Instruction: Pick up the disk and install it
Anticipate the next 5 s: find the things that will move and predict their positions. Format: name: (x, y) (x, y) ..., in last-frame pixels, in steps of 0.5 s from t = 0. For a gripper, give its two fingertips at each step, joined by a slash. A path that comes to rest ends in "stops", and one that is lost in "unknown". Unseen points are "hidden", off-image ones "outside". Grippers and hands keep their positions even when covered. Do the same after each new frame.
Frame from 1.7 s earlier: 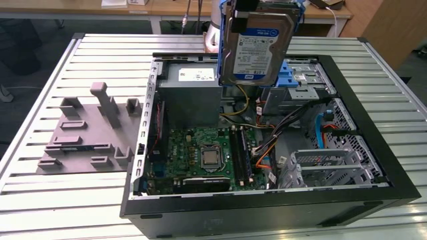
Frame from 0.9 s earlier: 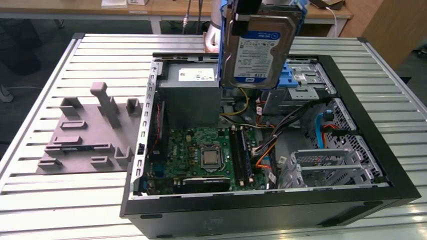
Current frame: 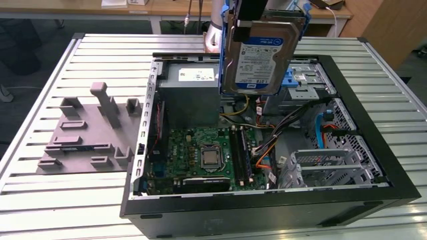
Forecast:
hard drive in blue caddy: (260, 52) (261, 52) (261, 54) (262, 56) (263, 59) (264, 62) (265, 65) (266, 67) (267, 70) (269, 74) (272, 77)
gripper: (238, 30)/(240, 40) (239, 31)/(240, 41) (239, 31)/(240, 42) (239, 33)/(241, 44) (240, 36)/(242, 47) (241, 39)/(243, 51) (242, 42)/(244, 53) (243, 45)/(245, 57) (243, 48)/(246, 60) (244, 50)/(246, 63) (245, 55)/(248, 69)

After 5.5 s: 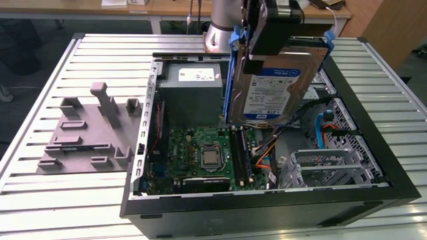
hard drive in blue caddy: (274, 81) (280, 84) (283, 87) (286, 92) (289, 98) (294, 100) (299, 103) (303, 107) (304, 107) (306, 108) (309, 110)
gripper: (249, 57)/(252, 71) (255, 58)/(258, 72) (257, 62)/(260, 76) (259, 70)/(263, 85) (263, 74)/(266, 89) (269, 76)/(273, 91) (272, 79)/(277, 95) (277, 82)/(282, 98) (278, 83)/(283, 98) (281, 83)/(286, 99) (284, 85)/(289, 101)

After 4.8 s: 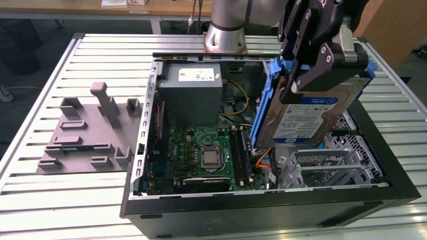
hard drive in blue caddy: (308, 109) (310, 111) (314, 115) (321, 117) (330, 118) (332, 121) (336, 123) (341, 124) (346, 124) (351, 124) (352, 124)
gripper: (283, 84)/(289, 100) (284, 88)/(290, 104) (289, 91)/(294, 107) (295, 93)/(301, 109) (307, 95)/(314, 111) (308, 97)/(315, 113) (312, 100)/(319, 116) (318, 101)/(326, 117) (325, 101)/(333, 117) (329, 102)/(338, 118) (330, 102)/(339, 118)

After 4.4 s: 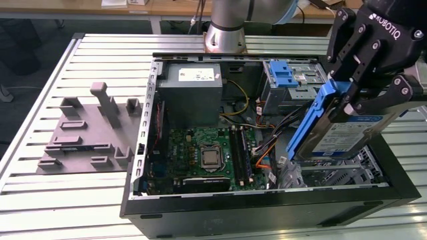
gripper: (329, 101)/(337, 118) (330, 102)/(339, 118) (331, 102)/(339, 118) (335, 102)/(343, 118) (336, 101)/(344, 117) (337, 102)/(346, 118) (337, 104)/(346, 119) (337, 105)/(346, 121) stops

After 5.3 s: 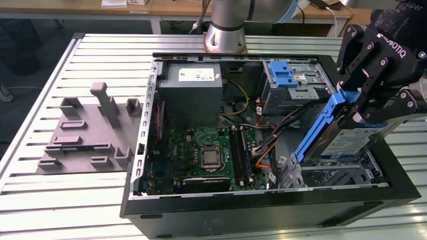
hard drive in blue caddy: (355, 130) (354, 131) (354, 132) (352, 133) (350, 135) (349, 136) (348, 137) (348, 137) (347, 138) (345, 140) (344, 141)
gripper: (337, 109)/(345, 124) (337, 110)/(345, 126) (336, 111)/(344, 127) (335, 112)/(343, 128) (334, 114)/(342, 129) (333, 115)/(341, 131) (333, 116)/(341, 131) (333, 116)/(340, 131) (332, 117)/(339, 133) (330, 119)/(338, 134) (329, 121)/(336, 136)

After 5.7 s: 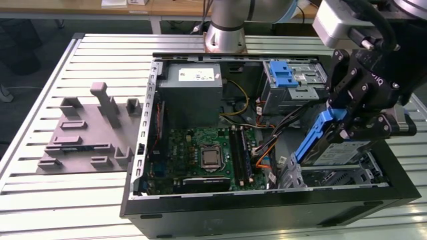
hard drive in blue caddy: (342, 143) (340, 145) (339, 146) (338, 148) (336, 149) (335, 150) (335, 151) (332, 155) (327, 161) (323, 167) (320, 171)
gripper: (327, 124)/(334, 139) (326, 125)/(333, 141) (324, 127)/(331, 142) (323, 129)/(330, 144) (322, 131)/(328, 146) (321, 133)/(327, 147) (320, 134)/(326, 149) (320, 134)/(326, 149) (318, 132)/(326, 151) (317, 136)/(324, 152) (318, 142)/(321, 149)

